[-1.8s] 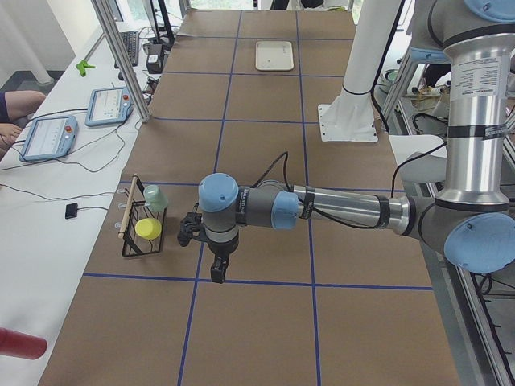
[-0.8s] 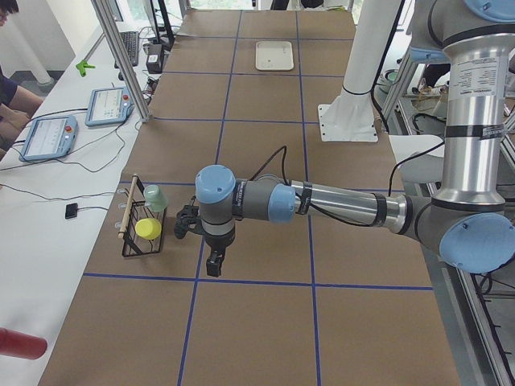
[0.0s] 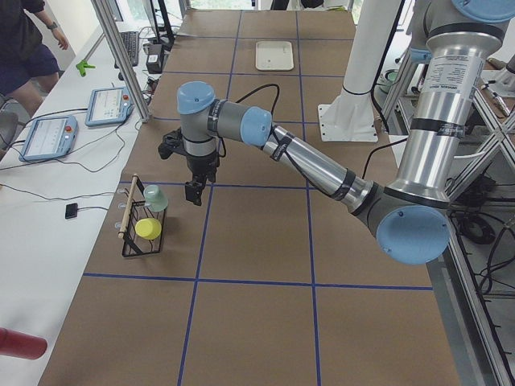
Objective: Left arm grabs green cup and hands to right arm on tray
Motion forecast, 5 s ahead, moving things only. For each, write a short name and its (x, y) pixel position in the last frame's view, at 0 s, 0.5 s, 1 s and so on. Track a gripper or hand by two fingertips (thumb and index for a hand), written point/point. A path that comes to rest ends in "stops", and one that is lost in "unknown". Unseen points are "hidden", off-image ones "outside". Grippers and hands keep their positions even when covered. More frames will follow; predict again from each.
bystander's hand: (60, 45)/(64, 50) (46, 47)/(49, 53) (38, 64)/(42, 71) (35, 89)/(39, 98) outside outside outside outside outside outside outside
robot's left gripper: (199, 208)/(212, 186) (193, 192)/(204, 171) (181, 187)/(187, 166) (170, 180)/(173, 160) (160, 184)/(163, 165) (155, 193)/(158, 174) (157, 198)/(161, 180) (155, 199)/(158, 181) (154, 201)/(158, 184) stops

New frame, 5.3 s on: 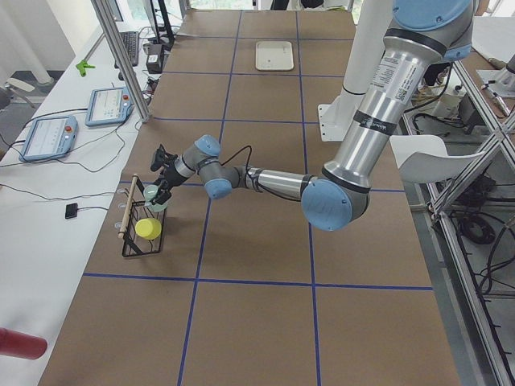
pale green cup: (155, 198) (155, 198) (151, 192) (147, 186) (147, 178) (153, 165) (159, 153) (170, 147) (189, 133) (205, 114) (220, 92)
robot's left gripper: (152, 203)/(155, 186) (151, 202)/(154, 187) (146, 196)/(149, 183) (141, 190)/(144, 177) (135, 182)/(139, 168) (141, 167)/(144, 152) (154, 160)/(153, 143) (170, 157)/(165, 141) (191, 144)/(184, 128) (205, 125)/(197, 111) (217, 100)/(207, 87)
robot's right gripper: (255, 6)/outside (255, 6)/(254, 0) (255, 6)/(255, 0) (255, 6)/(255, 0) (255, 6)/(255, 0) (252, 4)/outside (246, 6)/outside (234, 14)/(234, 7) (223, 23)/(225, 20) (223, 28)/(225, 30) (227, 26)/(229, 34)

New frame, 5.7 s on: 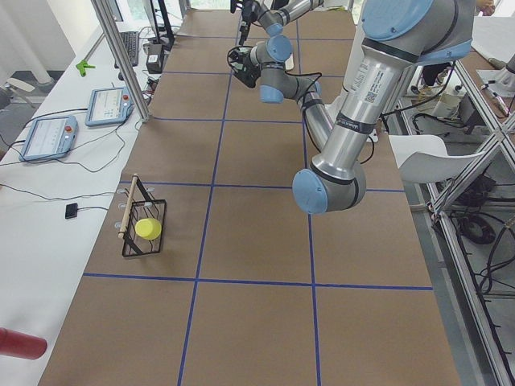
pale green cup: (240, 64) (243, 57) (246, 51) (246, 51) (249, 49) (252, 47) stops
robot's left gripper: (242, 73)/(230, 63) (252, 64)/(239, 56) (253, 60)/(239, 53) (253, 60)/(240, 54) (255, 58)/(242, 52) (258, 56)/(245, 51) stops
robot's right gripper: (240, 30)/(239, 43) (246, 33)/(243, 46) (251, 38)/(247, 51) (252, 39)/(248, 52) (252, 40)/(248, 52) (252, 40)/(248, 52) (253, 42)/(249, 55) (252, 45)/(248, 56) (250, 49)/(248, 56) stops

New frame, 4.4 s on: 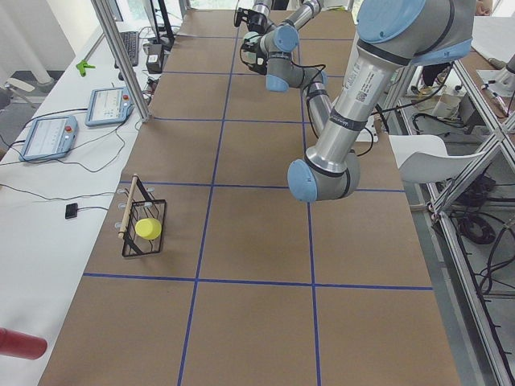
pale green cup: (253, 47) (253, 47) (253, 47) (253, 47) (251, 49) (248, 51) (243, 53) (239, 55) (221, 48) (216, 38) (225, 35)
robot's left gripper: (259, 55)/(245, 50) (259, 55)/(245, 50) (259, 55)/(245, 50) (259, 55)/(245, 50) (259, 55)/(245, 49) (262, 57)/(243, 49) (261, 57)/(243, 49) (260, 57)/(242, 49) (259, 59)/(241, 47) (255, 72)/(242, 54) (250, 91)/(241, 73)
robot's right gripper: (250, 50)/(248, 56) (250, 51)/(249, 56) (250, 53)/(249, 56) (250, 53)/(249, 56) (250, 53)/(249, 56) (250, 54)/(250, 55) (249, 55)/(249, 55) (240, 55)/(240, 55) (221, 46)/(221, 47) (214, 30)/(214, 30) (227, 28)/(227, 28)

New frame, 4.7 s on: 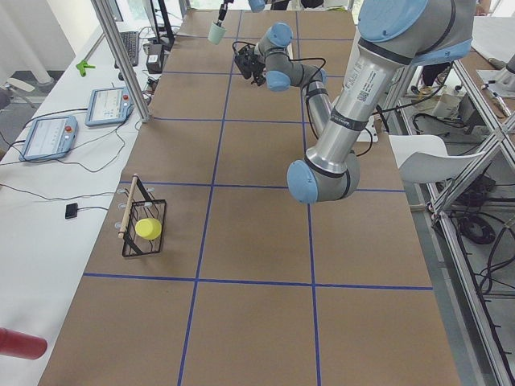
pale green cup: (216, 33) (232, 36) (246, 36) (259, 32) (265, 37) (269, 41) (271, 44) (273, 47) stops
robot's left gripper: (252, 81)/(241, 63) (248, 93)/(239, 74) (246, 95)/(237, 77) (246, 96)/(237, 78) (243, 107)/(237, 89) (238, 117)/(235, 101) (235, 124)/(232, 109) (232, 129)/(231, 113) (228, 138)/(228, 123) (222, 159)/(226, 143) (216, 188)/(227, 170)
robot's right gripper: (217, 27)/(217, 27) (236, 30)/(236, 30) (250, 26)/(249, 25) (260, 27)/(259, 27) (266, 35)/(266, 34) (269, 39)/(269, 39) (272, 42)/(271, 42) (272, 44)/(269, 40) (269, 33)/(263, 26) (261, 22)/(257, 17) (257, 15)/(254, 9)

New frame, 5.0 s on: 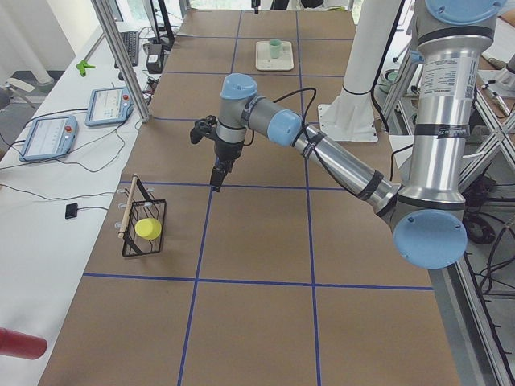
robot's left gripper: (217, 186)/(227, 169) (223, 212)/(233, 190) (216, 232)/(225, 208) (225, 259)/(232, 233) (235, 271)/(242, 244) (239, 277)/(246, 249) (241, 279)/(247, 250) (242, 281)/(247, 252) (240, 280)/(246, 251) stops
robot's right gripper: (257, 15)/(254, 10) (256, 12)/(254, 6) (257, 6)/(257, 0) (262, 4)/outside (264, 4)/outside (264, 5)/outside (264, 5)/outside (259, 4)/outside (254, 5)/outside stops

